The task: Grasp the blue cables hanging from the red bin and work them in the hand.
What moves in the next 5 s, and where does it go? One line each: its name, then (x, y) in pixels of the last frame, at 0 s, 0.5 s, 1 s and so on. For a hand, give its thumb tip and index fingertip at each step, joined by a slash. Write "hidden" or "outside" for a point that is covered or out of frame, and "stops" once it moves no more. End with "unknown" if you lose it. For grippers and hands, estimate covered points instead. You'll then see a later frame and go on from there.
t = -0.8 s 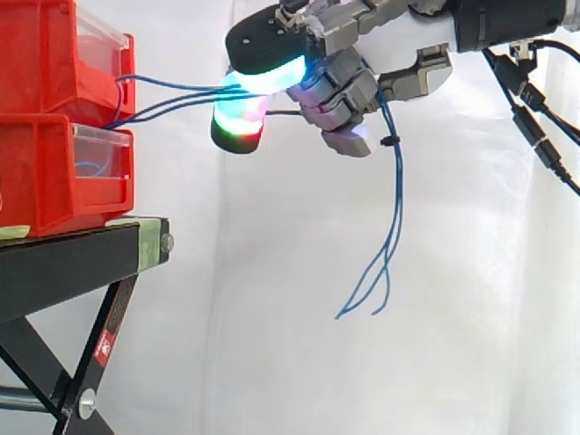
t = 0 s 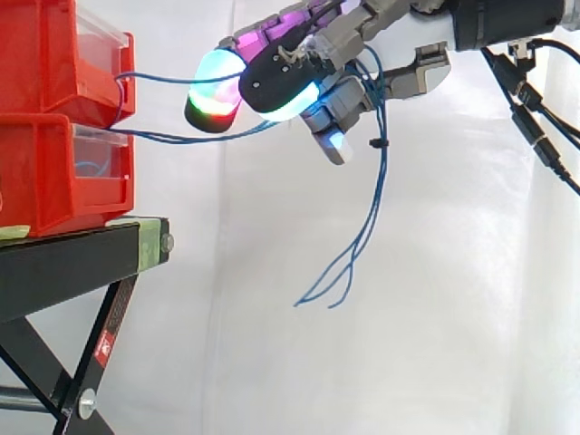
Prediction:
blue cable bundle: (288, 152) (290, 153) (292, 154) (294, 155) (295, 156) (294, 151) (294, 148) (294, 150) (295, 150) (294, 149) (299, 156)
five-fingered robot hand: (270, 107)/(216, 73) (269, 109)/(217, 70) (269, 111)/(218, 68) (268, 112)/(219, 65) (268, 111)/(221, 65) (263, 90)/(217, 55) (262, 45)/(217, 53) (260, 32)/(219, 54) (258, 36)/(228, 51) (253, 41)/(233, 50) (252, 48)/(237, 58)

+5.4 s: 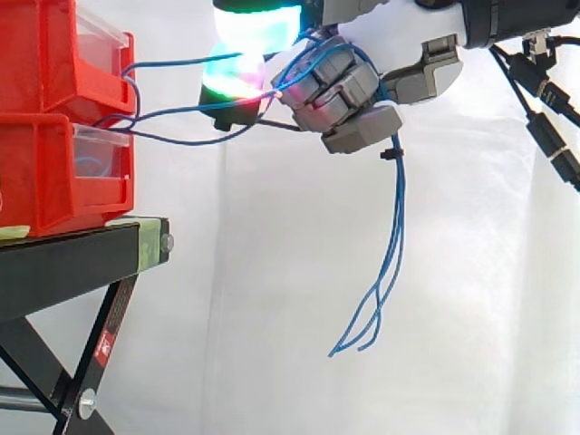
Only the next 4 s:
blue cable bundle: (300, 159) (298, 167) (298, 182) (299, 197) (299, 212) stops
five-fingered robot hand: (250, 46)/(234, 58) (241, 48)/(225, 60) (242, 63)/(225, 75) (243, 78)/(226, 91) (245, 93)/(227, 106) stops

